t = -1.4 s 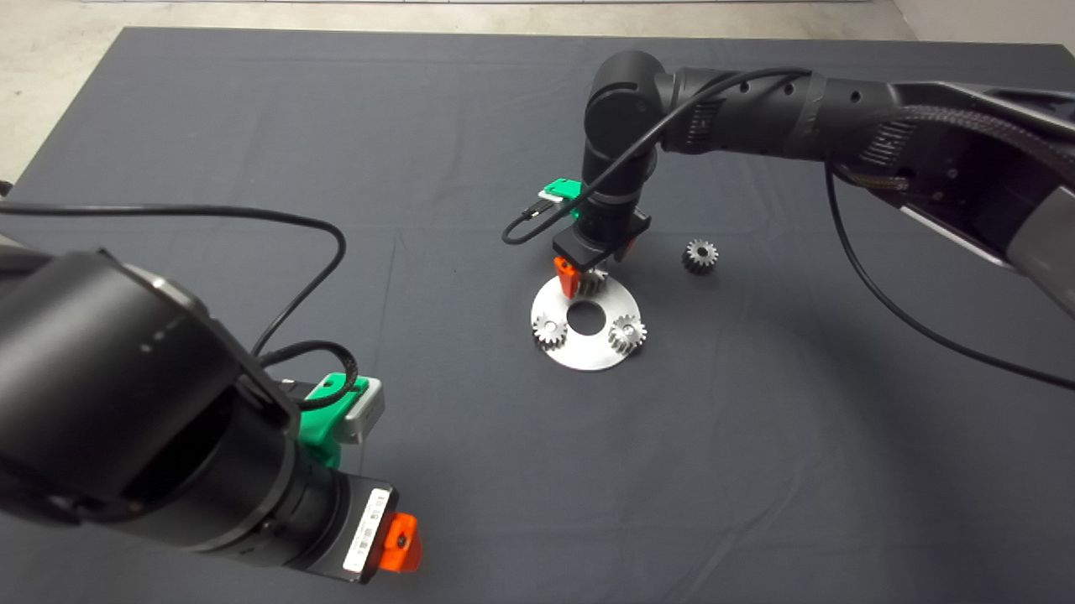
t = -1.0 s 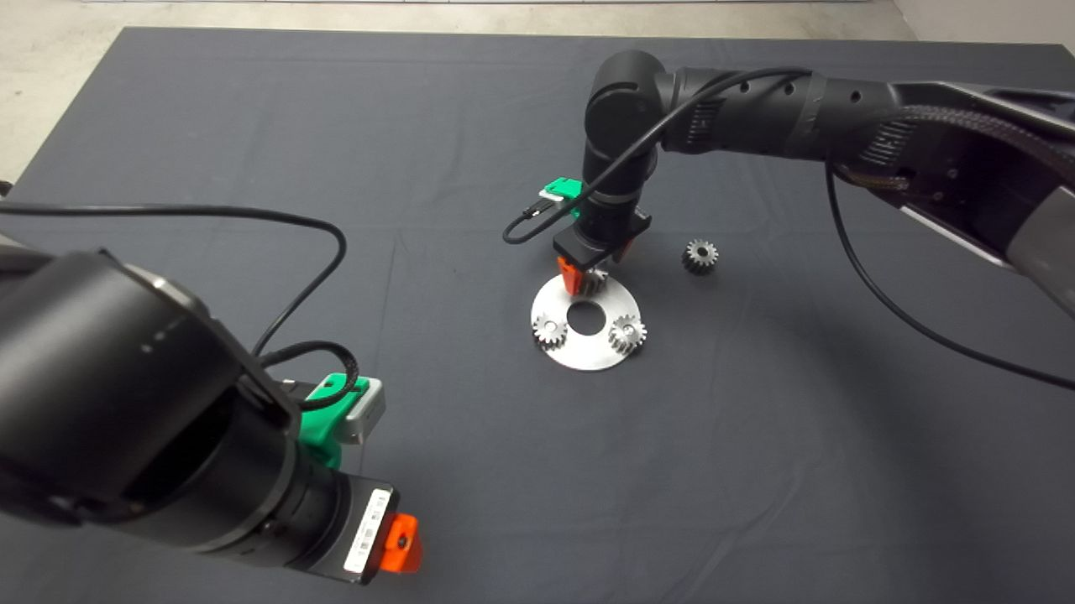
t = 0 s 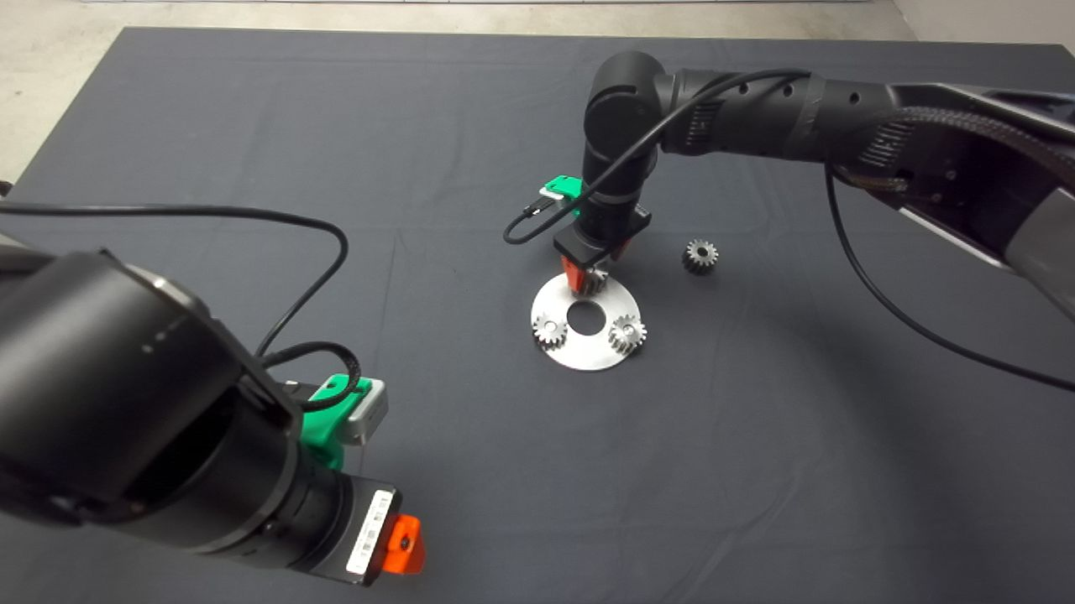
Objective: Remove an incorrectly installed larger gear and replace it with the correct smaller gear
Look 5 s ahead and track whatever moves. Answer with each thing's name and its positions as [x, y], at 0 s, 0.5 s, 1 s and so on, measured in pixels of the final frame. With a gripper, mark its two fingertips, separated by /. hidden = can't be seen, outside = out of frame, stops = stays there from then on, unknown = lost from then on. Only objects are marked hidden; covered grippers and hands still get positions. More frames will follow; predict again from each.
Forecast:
large steel gear: [586, 273] [590, 272] [591, 270] [591, 270] [591, 270] [591, 270] [591, 266] [593, 236] [601, 216] [652, 205] [650, 210]
robot's right gripper: [578, 285]/[612, 261] [579, 291]/[610, 269] [582, 289]/[607, 271] [582, 289]/[606, 271] [582, 289]/[605, 272] [582, 289]/[605, 272] [582, 285]/[605, 268] [583, 252]/[607, 235] [594, 231]/[619, 213] [643, 220]/[669, 205] [641, 226]/[666, 210]

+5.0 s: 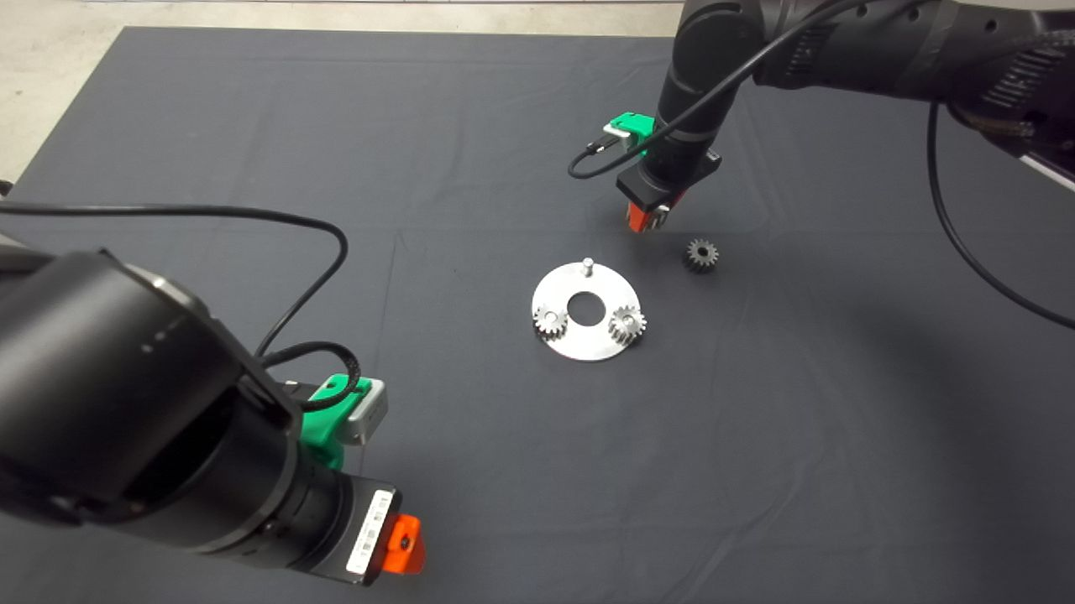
large steel gear: [650, 210] [664, 210] [665, 220] [662, 232] [661, 239] [660, 241] [659, 247] [658, 255] [657, 261] stops
robot's right gripper: [641, 226]/[666, 210] [658, 224]/[683, 209] [655, 234]/[680, 220] [654, 240]/[679, 225] [652, 252]/[676, 238] [651, 253]/[676, 239] [650, 260]/[674, 246] [648, 267]/[672, 253] [646, 272]/[670, 258] stops

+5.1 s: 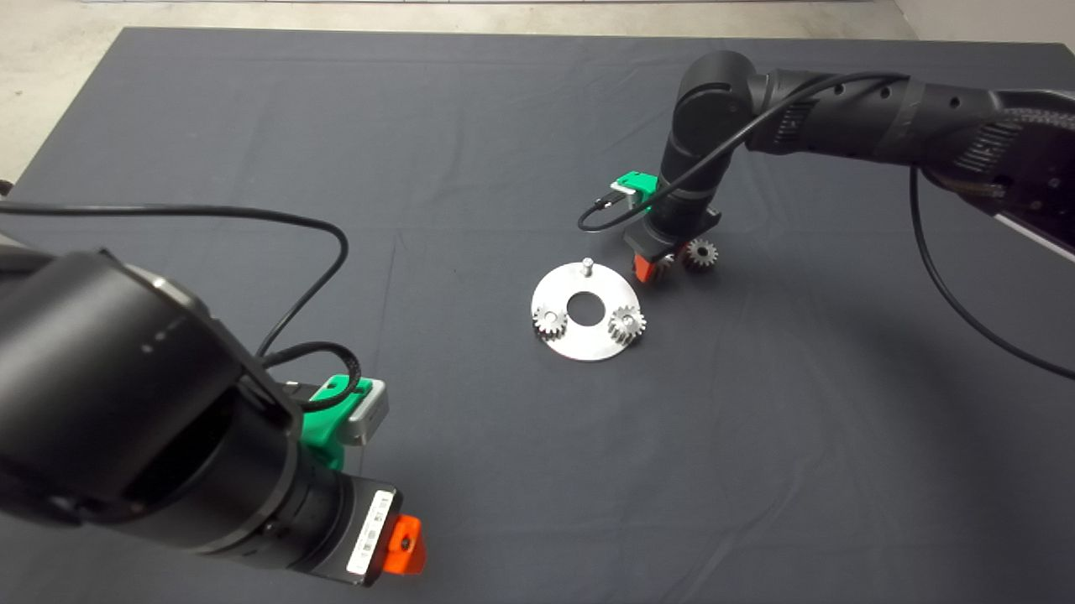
robot's right gripper: [646, 276]/[670, 261] [644, 274]/[672, 257] [647, 224]/[683, 202] [717, 182]/[766, 160] [737, 228]/[790, 200] [735, 258]/[794, 230] [729, 269]/[787, 240] [725, 281]/[782, 254] [715, 276]/[772, 248] [713, 267]/[772, 241] [715, 265]/[774, 241]

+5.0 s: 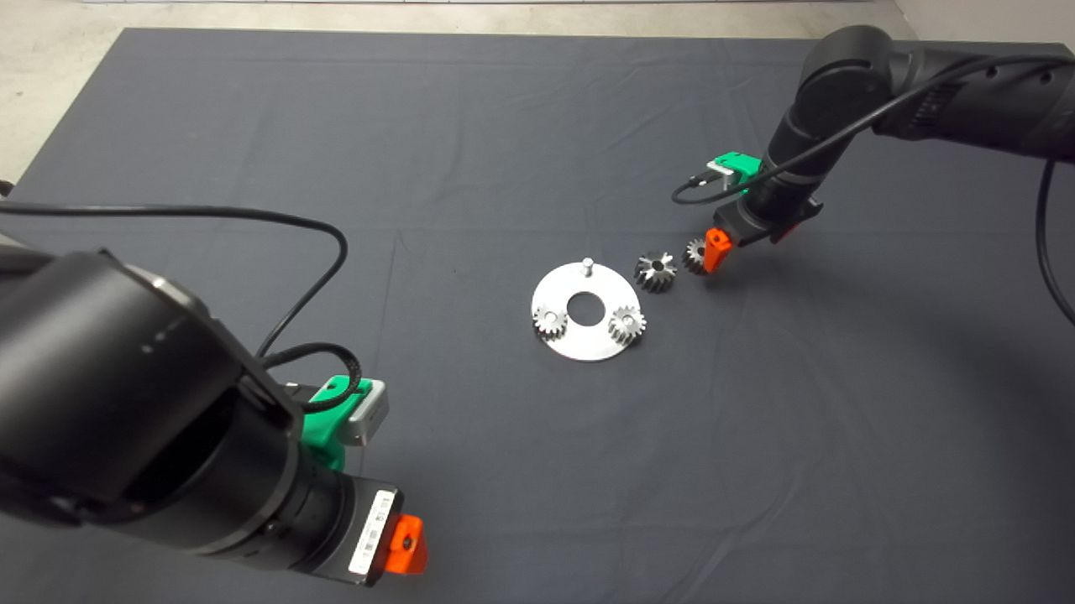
robot's right gripper: [715, 265]/[774, 241] [708, 269]/[766, 247] [690, 258]/[747, 239] [676, 250]/[732, 228] [679, 248]/[734, 225] [689, 254]/[744, 231] [686, 258]/[739, 235] [687, 266]/[734, 246] [689, 268]/[730, 251] [690, 267]/[727, 251] [683, 261]/[715, 248]

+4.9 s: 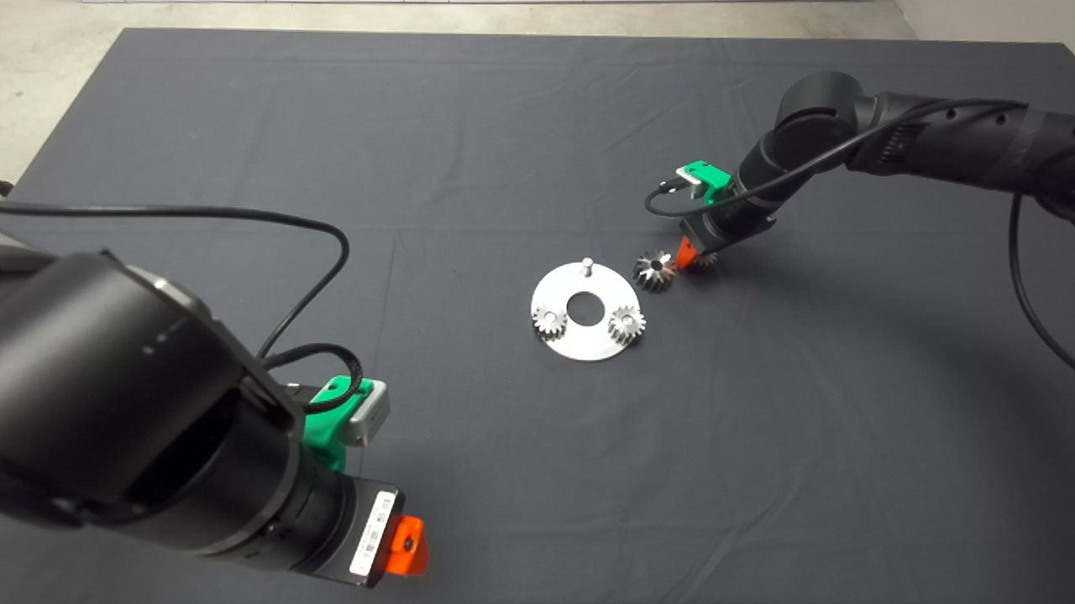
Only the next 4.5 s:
small steel gear: [700, 257] [700, 257] [702, 254] [702, 252] [702, 253] [702, 230] [673, 192] [639, 186] [604, 202] [595, 221]
robot's right gripper: [684, 261]/[715, 248] [685, 260]/[714, 249] [688, 260]/[712, 250] [691, 257]/[713, 248] [693, 260]/[714, 251] [690, 244]/[712, 234] [661, 178]/[685, 166] [608, 187]/[632, 175] [589, 204]/[613, 194] [582, 228]/[606, 219]

